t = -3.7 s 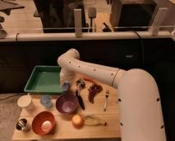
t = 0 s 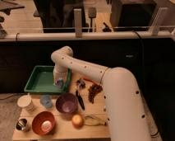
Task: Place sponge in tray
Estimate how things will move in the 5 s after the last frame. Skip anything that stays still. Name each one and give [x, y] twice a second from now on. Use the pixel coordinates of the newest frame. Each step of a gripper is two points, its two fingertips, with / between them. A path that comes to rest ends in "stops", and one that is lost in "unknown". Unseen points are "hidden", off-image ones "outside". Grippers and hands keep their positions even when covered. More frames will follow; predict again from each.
blue sponge: [60, 83] [57, 77] [56, 78] [61, 80] stops
robot's right gripper: [61, 82]/[54, 82] [64, 75]/[48, 76] [61, 74]/[44, 74] stops

